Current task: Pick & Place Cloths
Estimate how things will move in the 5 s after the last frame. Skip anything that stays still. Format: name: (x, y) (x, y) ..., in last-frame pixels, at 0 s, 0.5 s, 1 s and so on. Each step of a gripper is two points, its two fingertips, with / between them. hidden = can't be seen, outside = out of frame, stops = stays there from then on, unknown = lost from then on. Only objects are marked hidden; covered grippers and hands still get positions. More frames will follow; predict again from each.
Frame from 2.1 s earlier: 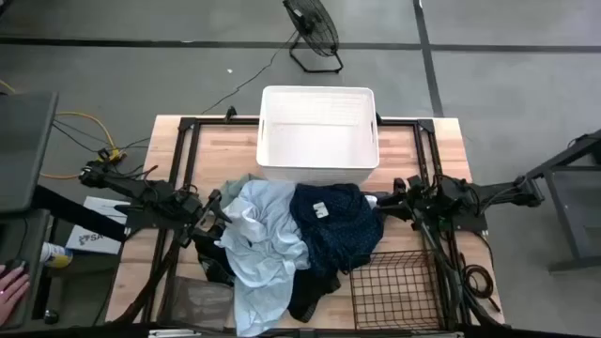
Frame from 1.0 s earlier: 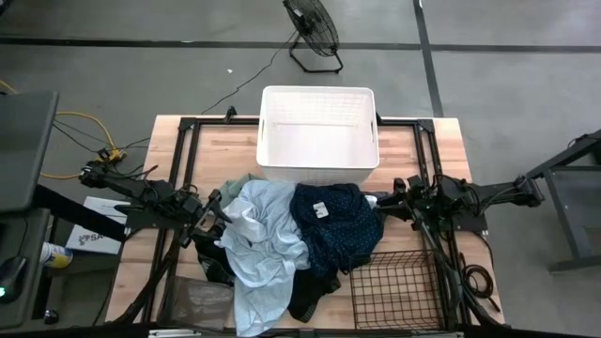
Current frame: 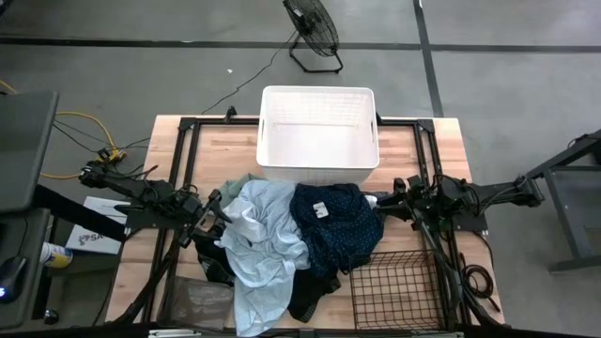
robot's right gripper: (378, 209)/(376, 203) (378, 209)/(376, 203) (378, 209)/(376, 203) (378, 209)/(376, 203) (379, 209)/(376, 203) (375, 205)/(375, 199) (365, 208)/(365, 192) (349, 220)/(347, 195) (335, 223)/(334, 200) (335, 222)/(337, 206) (335, 217)/(335, 216)

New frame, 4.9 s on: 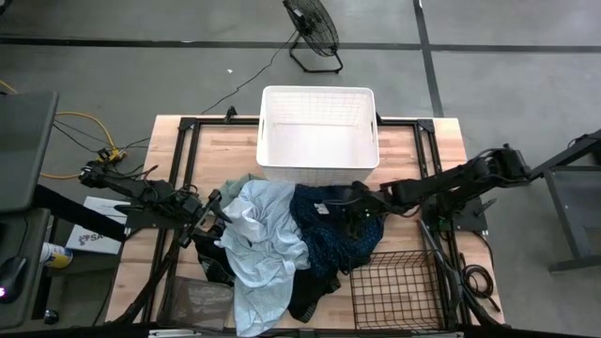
navy dotted garment: (336, 226) (333, 224) (329, 217) (324, 197) (330, 150) (359, 91) (360, 85) (356, 82) (328, 93) (308, 105) (321, 120)
robot's right gripper: (335, 218)/(336, 216) (331, 208)/(331, 207) (324, 193)/(324, 192) (331, 155)/(331, 154) (366, 80)/(366, 78) outside outside outside outside (280, 21)/(280, 21) (309, 63)/(309, 63)

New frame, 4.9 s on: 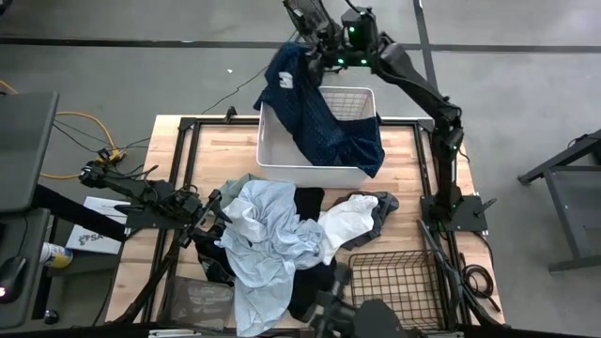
navy dotted garment: (317, 118) (333, 125) (341, 132) (342, 138) (343, 143) stops
robot's right gripper: (300, 56)/(300, 56) (348, 104)/(348, 103) (342, 135)/(342, 134) (334, 138)/(334, 137) (337, 138)/(344, 133) (363, 126)/(375, 120) (374, 136)/(387, 130) (370, 138)/(383, 132) (369, 139)/(381, 133) (371, 137)/(378, 134) (375, 134)/(375, 134)

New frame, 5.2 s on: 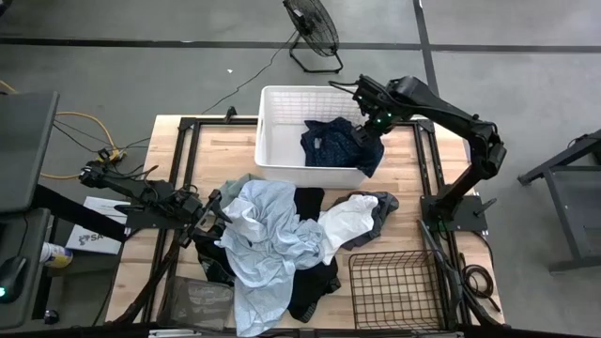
navy dotted garment: (343, 146) (341, 146) (335, 144) (329, 145) stops
robot's left gripper: (230, 225)/(220, 241) (230, 225)/(220, 241) (230, 225)/(220, 241) (230, 225)/(220, 241) (230, 225)/(220, 241) (230, 225)/(220, 241) (232, 222)/(222, 238) (230, 210)/(220, 227) (229, 195)/(223, 213) (224, 188)/(218, 206) (231, 184)/(227, 201)
robot's right gripper: (371, 135)/(371, 135) (373, 132)/(373, 132) (357, 124)/(357, 124) (328, 129)/(328, 128) (320, 145)/(320, 145) (319, 153)/(319, 153) (320, 147)/(327, 139) (334, 141)/(343, 127) (364, 151)/(367, 132) (366, 184)/(366, 167) (371, 192)/(366, 174)

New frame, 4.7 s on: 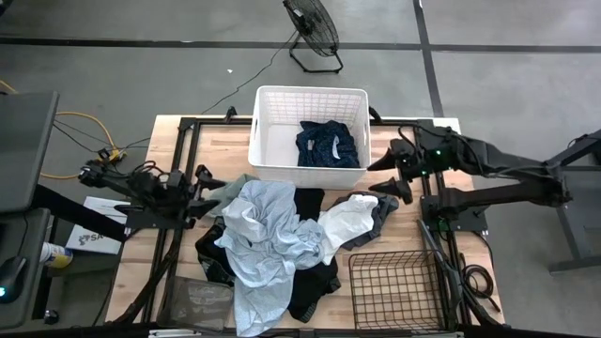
robot's left gripper: (226, 184)/(220, 202) (240, 183)/(237, 200) (268, 189)/(269, 205) (280, 197)/(284, 212) (272, 212)/(273, 227) (262, 222)/(262, 237) (258, 216)/(260, 236) (259, 193)/(265, 218) (262, 200)/(270, 221) (263, 214)/(272, 232) (266, 226)/(267, 228)
robot's right gripper: (369, 188)/(367, 171) (371, 195)/(365, 177) (388, 196)/(380, 180) (390, 201)/(381, 186) stops

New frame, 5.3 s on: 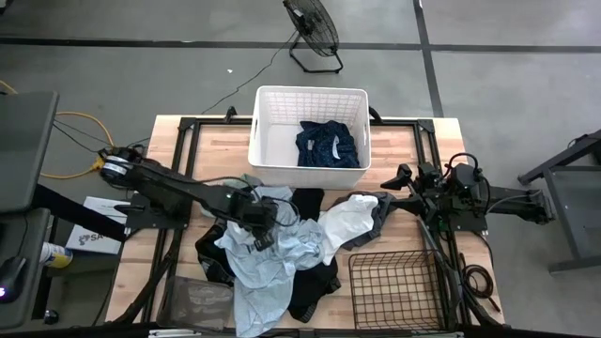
light blue shirt: (267, 253) (272, 231) (278, 205) (273, 116) (297, 101) (315, 75) (311, 104) (312, 124) (314, 136) (311, 137) (308, 139)
robot's left gripper: (268, 227)/(268, 228) (273, 212)/(273, 213) (267, 162)/(267, 164) (245, 73)/(246, 75) (292, 17)/(293, 19) (310, 14)/(311, 15) (312, 58)/(312, 59) (315, 95)/(316, 95) (310, 120)/(311, 120) (296, 127)/(297, 127) (294, 128)/(299, 131)

